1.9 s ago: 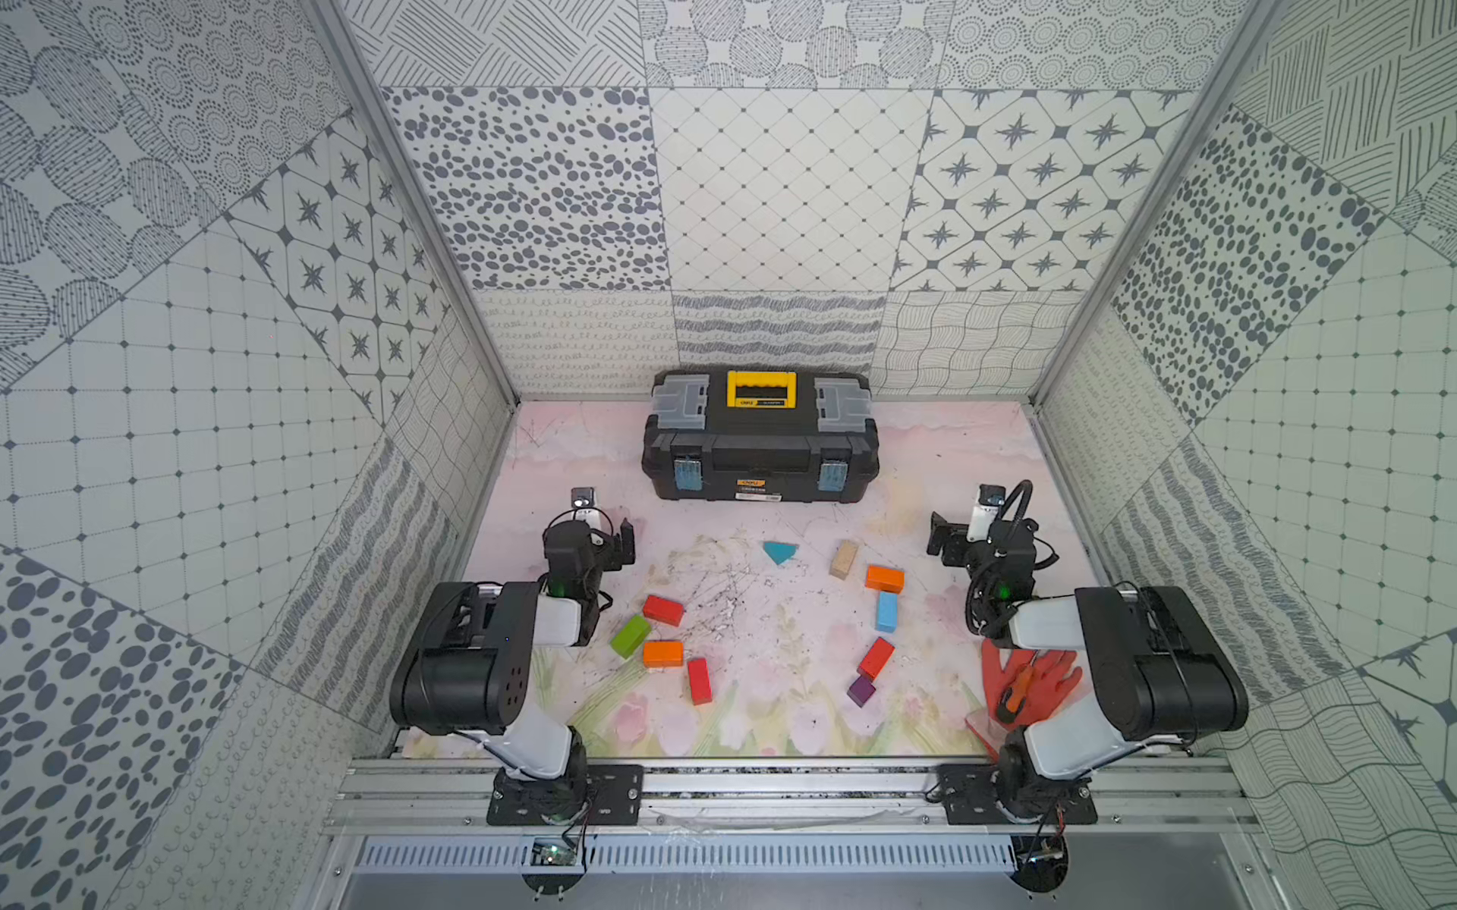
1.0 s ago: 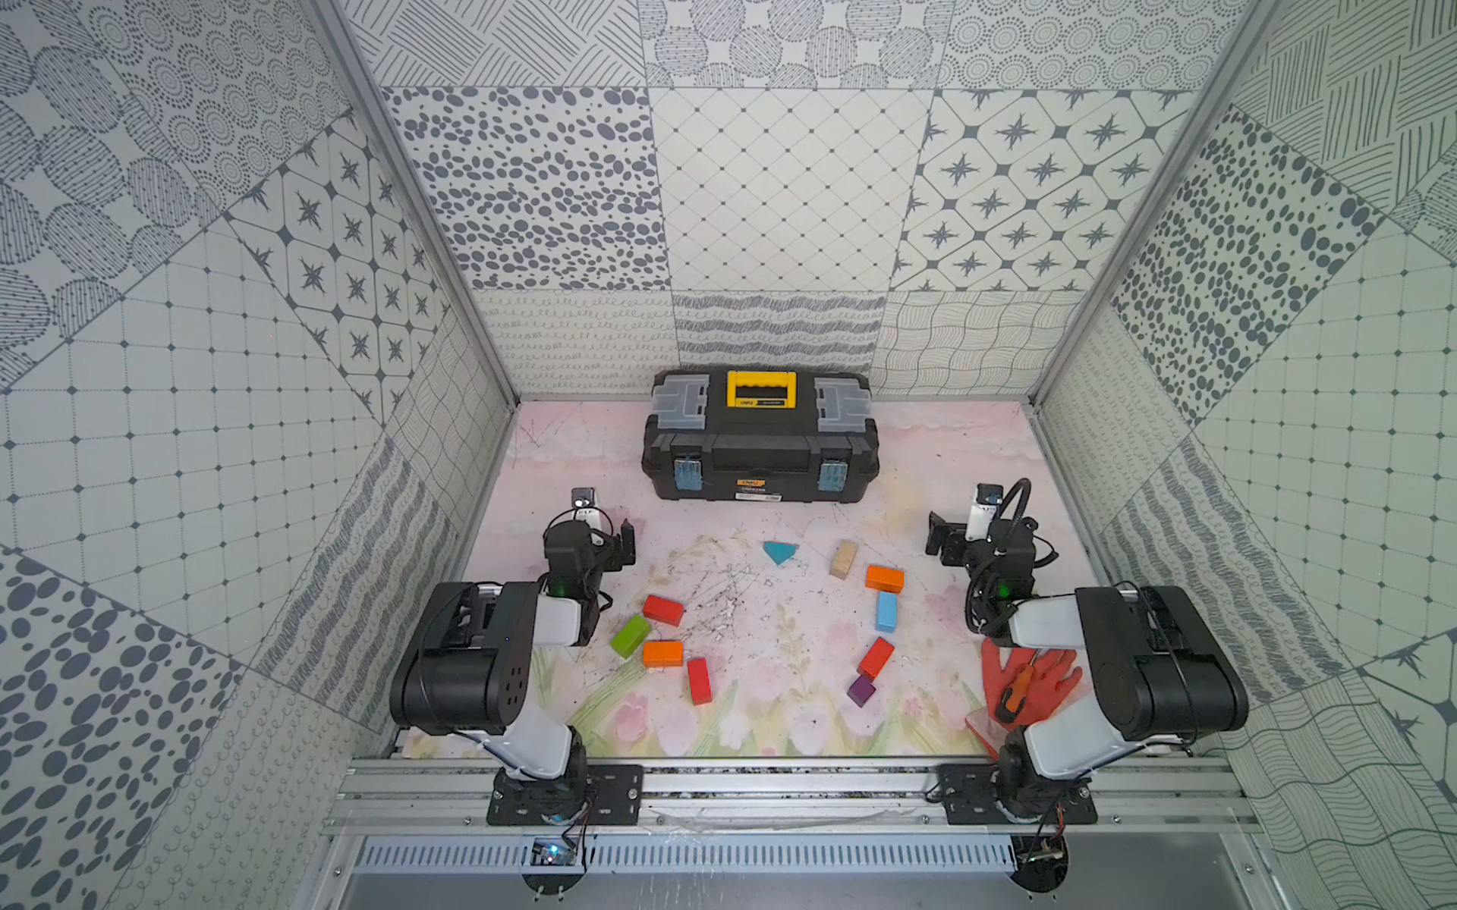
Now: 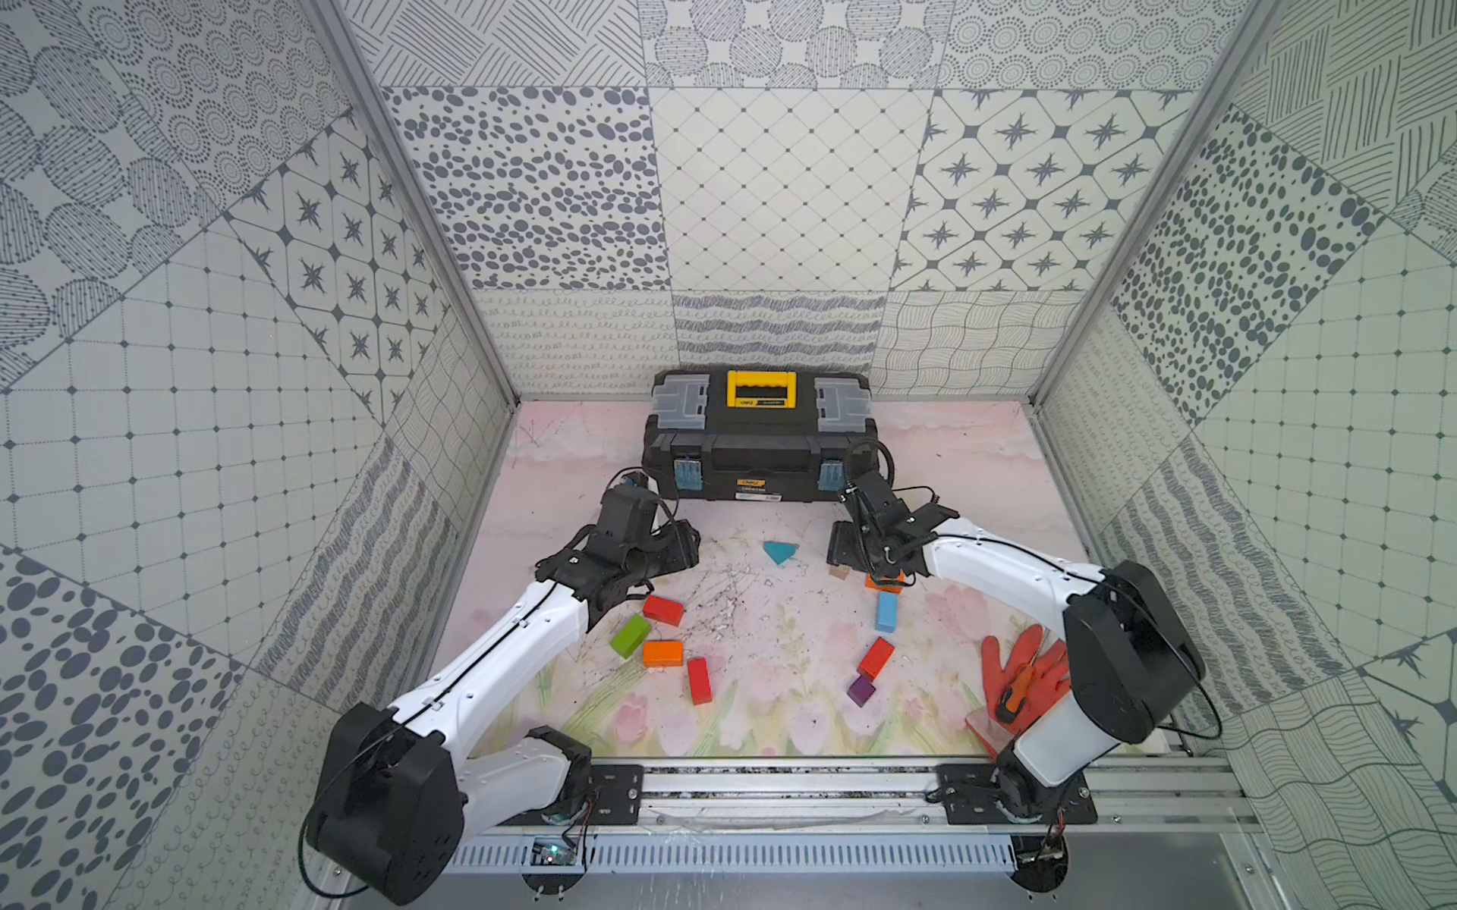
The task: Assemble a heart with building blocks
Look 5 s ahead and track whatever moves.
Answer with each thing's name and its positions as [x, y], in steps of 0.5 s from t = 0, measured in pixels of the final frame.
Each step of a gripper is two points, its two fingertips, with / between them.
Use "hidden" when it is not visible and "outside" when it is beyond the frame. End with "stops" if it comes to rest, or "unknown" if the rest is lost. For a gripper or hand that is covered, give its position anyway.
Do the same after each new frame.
natural wood block: [842, 557] [842, 557] [835, 560] [833, 560] [833, 560] [817, 560] [813, 560] [813, 562] [811, 560] hidden hidden
robot's left gripper: [663, 546]/[697, 536] [667, 570]/[699, 559] [669, 575]/[699, 565] [670, 572]/[699, 561] [668, 574]/[697, 563] [669, 578]/[698, 566] [669, 578]/[697, 567] [668, 582]/[696, 571] stops
robot's right gripper: [832, 549]/[867, 558] [828, 545]/[851, 552] [824, 550]/[843, 557] [830, 552]/[851, 558] [826, 554]/[841, 560] [805, 560]/[819, 565] [807, 568]/[826, 573] [817, 576]/[834, 578] [801, 579]/[817, 580] [796, 580]/[812, 580] [794, 569]/[808, 570]

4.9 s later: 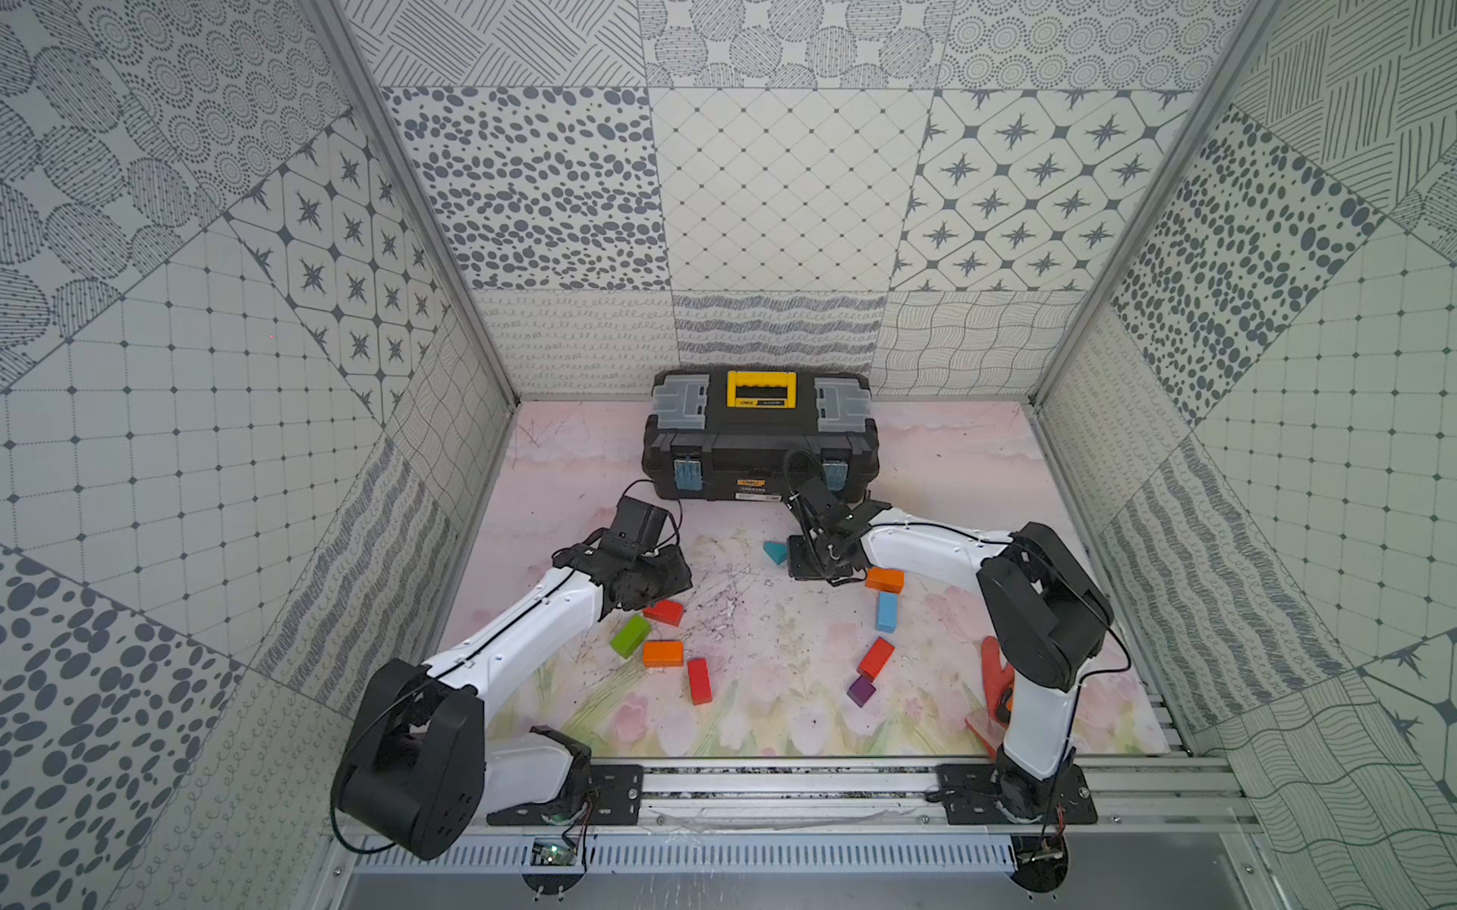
red block: [662, 610] [662, 610] [665, 608] [681, 594] [699, 579] [722, 562] [728, 557] [738, 556] [746, 554] stops
robot's left gripper: [661, 585]/[689, 573] [657, 589]/[686, 576] [645, 614]/[676, 594] [658, 615]/[679, 599] [698, 577]/[708, 569] [710, 566]/[730, 548] [714, 574]/[714, 573] [729, 567]/[730, 566] [742, 570]/[744, 569] stops
robot's right gripper: [794, 569]/[808, 569] [790, 569]/[808, 569] [808, 563]/[837, 563] [820, 572]/[843, 571] stops

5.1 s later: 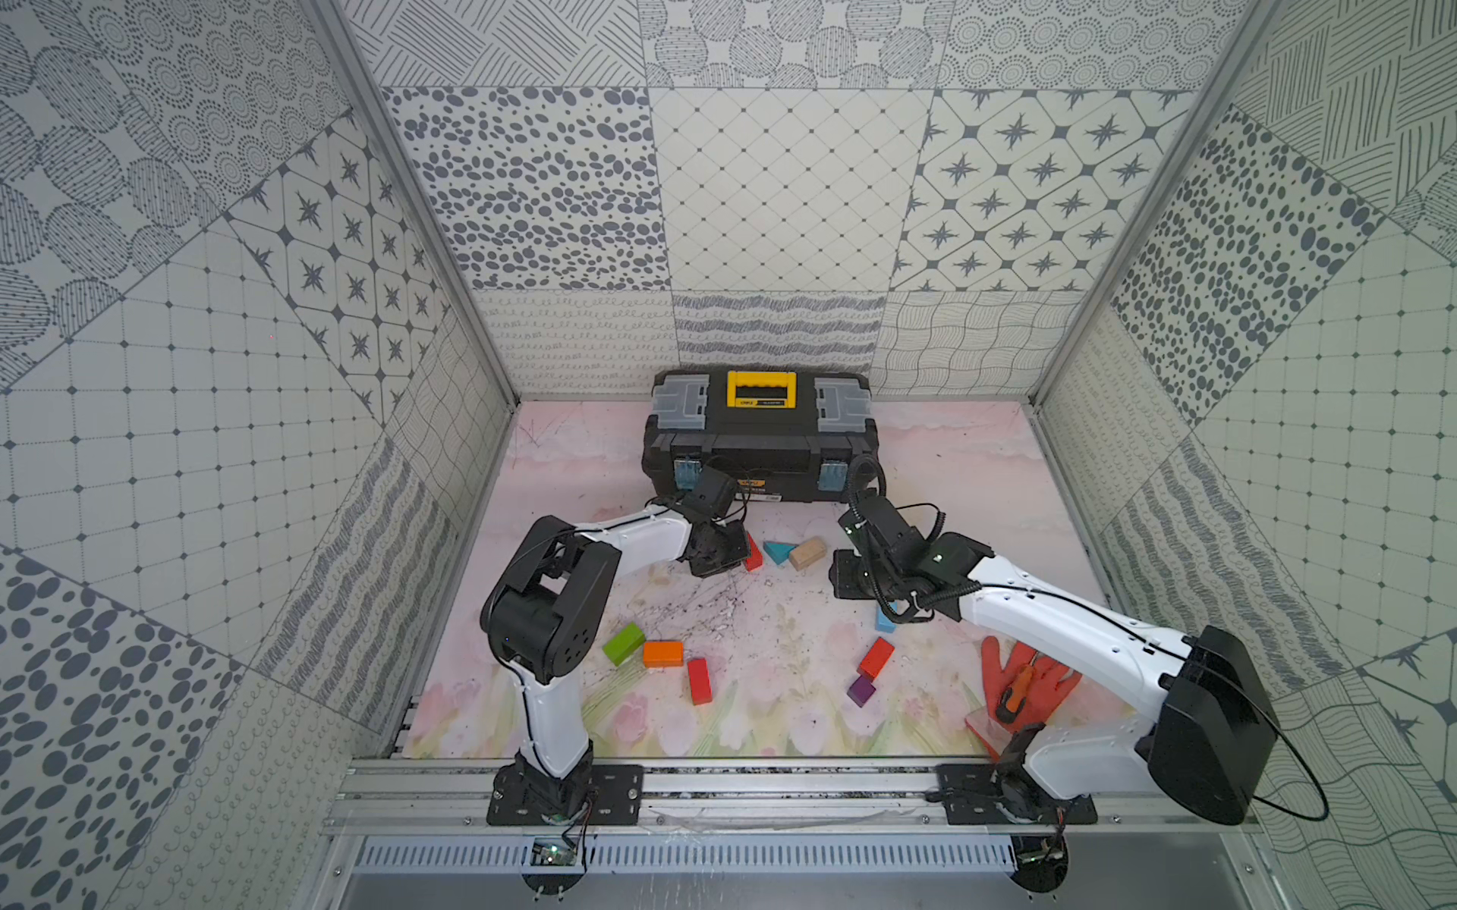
robot's left gripper: [740, 561]/[741, 560] [740, 571]/[743, 570] [747, 570]/[752, 567] [748, 569]/[753, 567] [747, 567]/[752, 564] [718, 571]/[736, 564] [705, 548]/[713, 544] [715, 542]/[722, 538] [728, 542]/[736, 538] [728, 539]/[740, 533] [708, 556]/[723, 549]
robot's right gripper: [829, 575]/[850, 576] [829, 574]/[849, 575] [829, 575]/[849, 576] [829, 575]/[849, 576] [829, 574]/[849, 575] [838, 581]/[879, 583] [834, 574]/[865, 577] [839, 578]/[866, 581] [840, 578]/[865, 581] [841, 578]/[867, 581] [823, 586]/[842, 587]

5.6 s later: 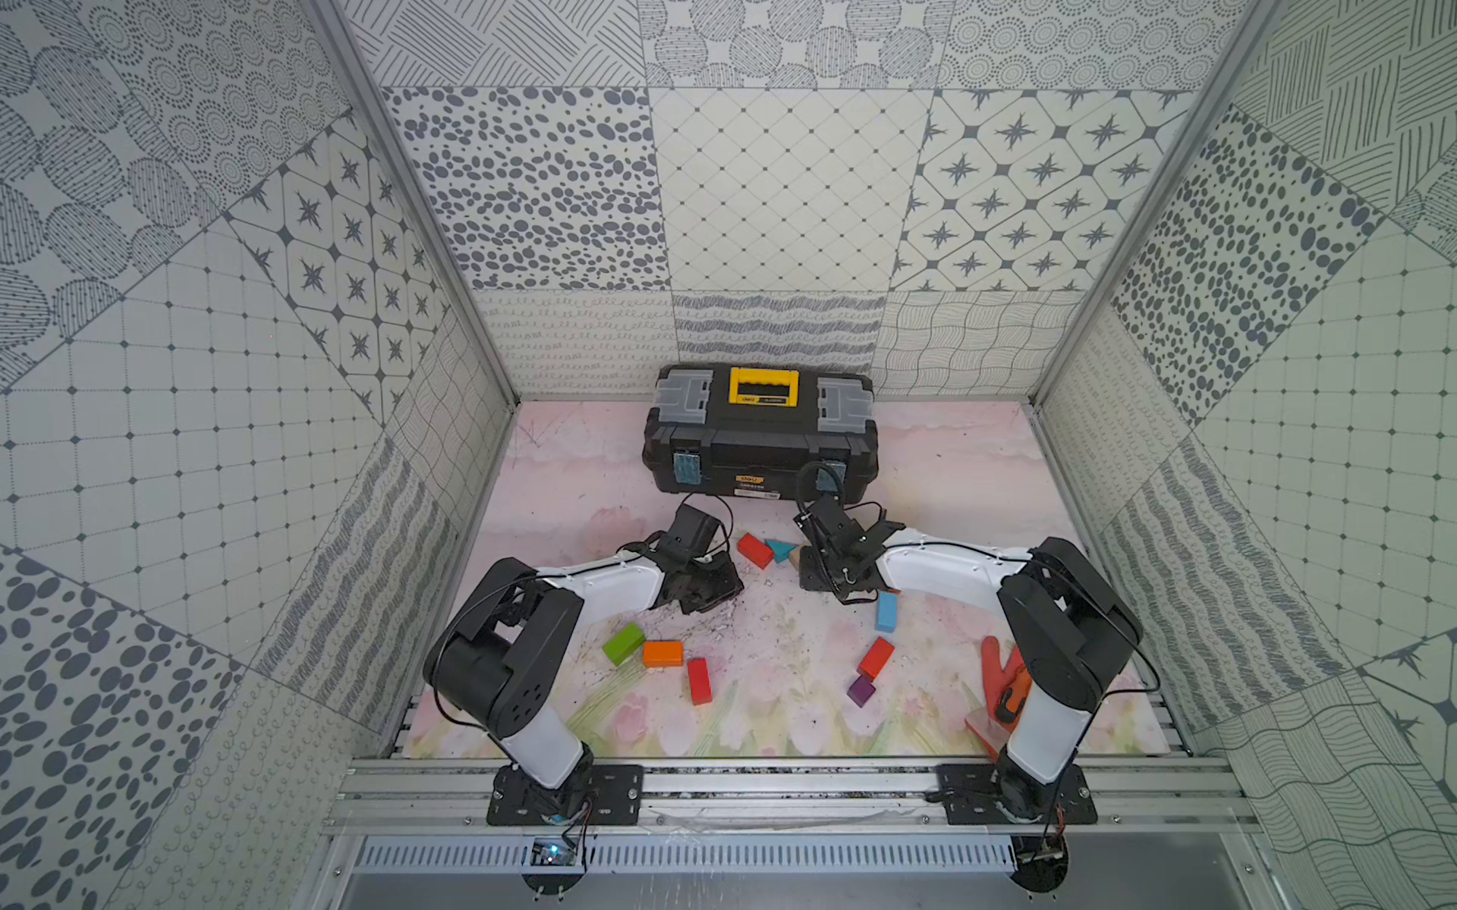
orange block: hidden [883, 578] [883, 578] [877, 580] [861, 587] [847, 589] [842, 591] [840, 601] [838, 601] [824, 589] hidden
robot's right gripper: [806, 574]/[823, 576] [803, 569]/[820, 570] [804, 566]/[824, 566] [860, 551]/[906, 561] [835, 576]/[874, 583] [824, 590]/[861, 592] [818, 584]/[850, 580] [815, 592]/[849, 586] [829, 605]/[845, 601] [808, 594]/[845, 586] [805, 607]/[837, 603]

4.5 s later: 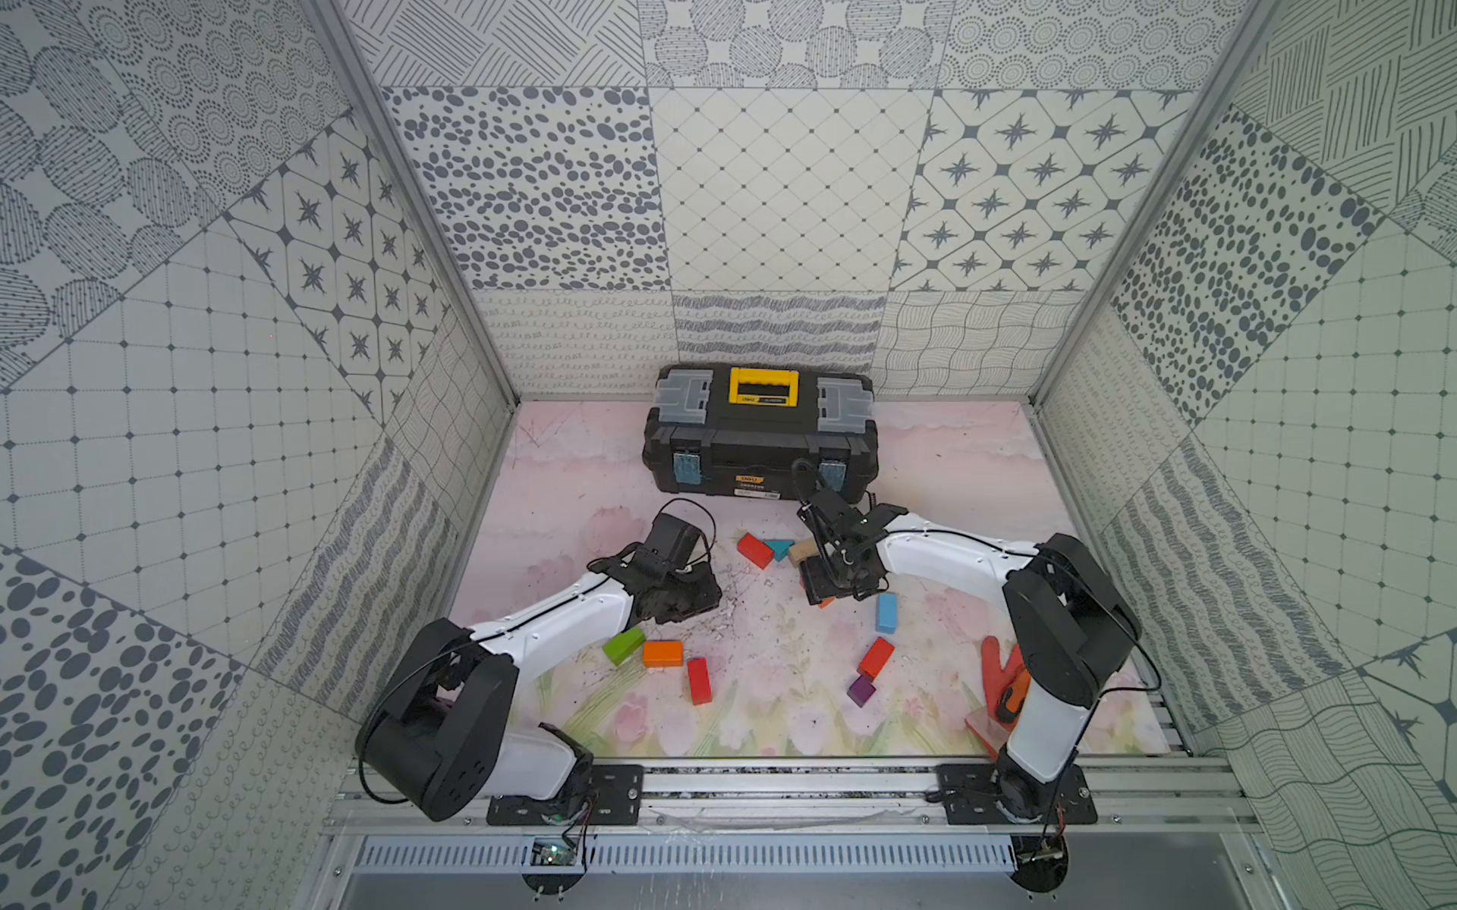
robot's left gripper: [704, 600]/[720, 594] [704, 600]/[720, 594] [701, 599]/[718, 592] [699, 597]/[716, 590] [699, 595]/[715, 589] [698, 595]/[714, 589] [697, 597]/[713, 590] [666, 605]/[695, 593] [604, 663]/[650, 634] [601, 661]/[641, 634] [643, 618]/[673, 601]
robot's right gripper: [808, 594]/[845, 586] [805, 607]/[837, 603] [816, 603]/[842, 601] [818, 596]/[845, 595] [814, 585]/[840, 586] [814, 584]/[840, 585] [816, 581]/[842, 583] [820, 564]/[860, 566] [828, 578]/[871, 579] stops

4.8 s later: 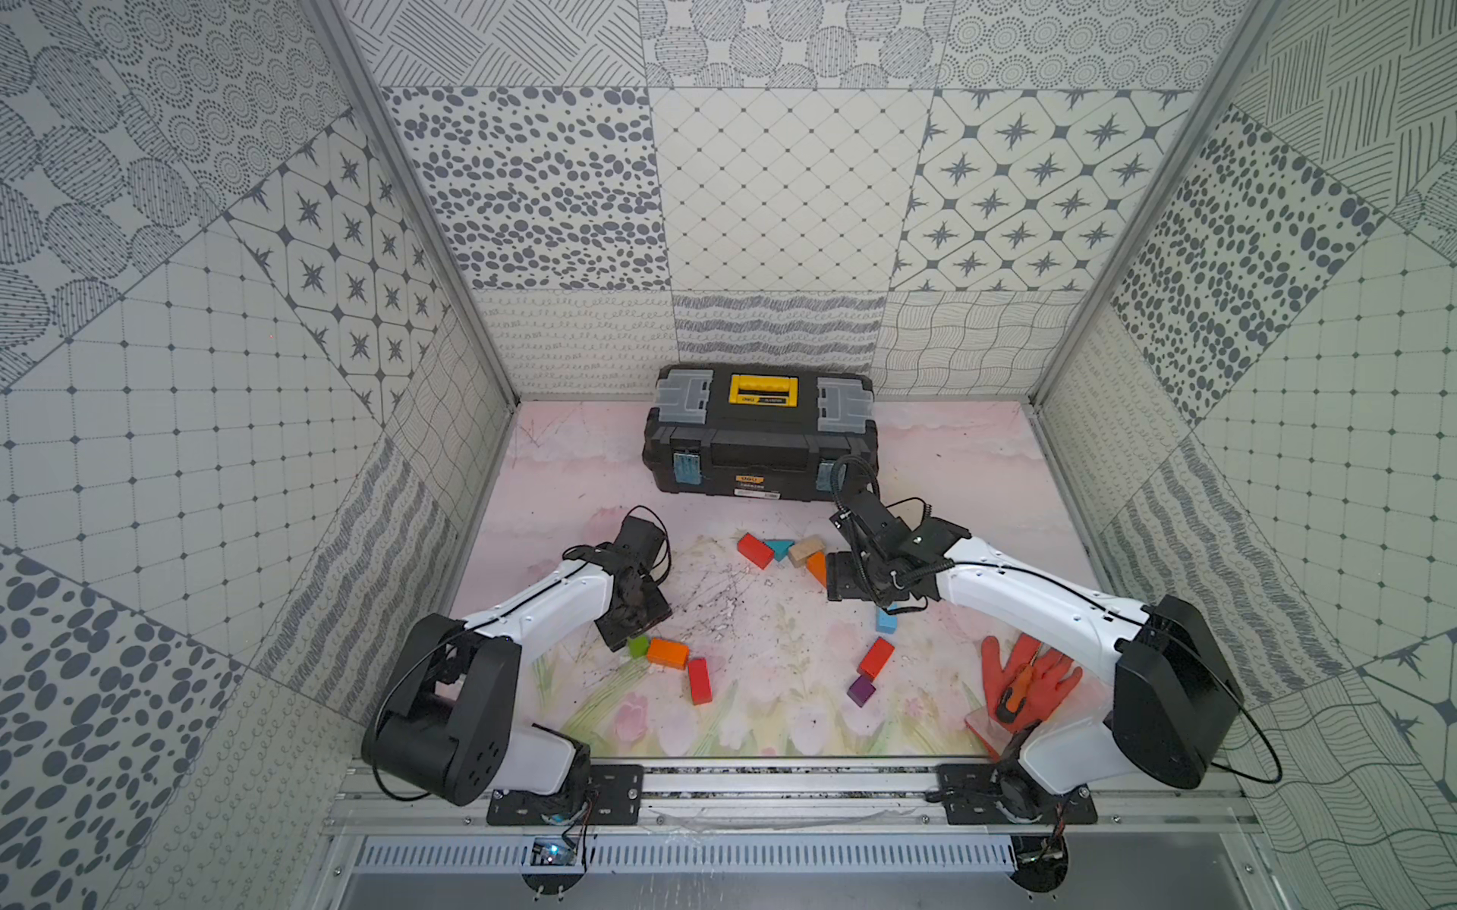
green block: [635, 639] [659, 626] [665, 632] [671, 637] [704, 607] [712, 607] [719, 597] [725, 584] [729, 577] stops
orange block: [667, 653] [672, 654] [679, 659] [695, 664] stops
robot's left gripper: [627, 636]/[658, 617] [651, 617]/[676, 604] [651, 623]/[687, 613] [667, 626]/[678, 625] [692, 595]/[718, 595] [704, 608]/[725, 612] [708, 587]/[732, 596] [719, 582]/[731, 587] [726, 573]/[738, 579] stops

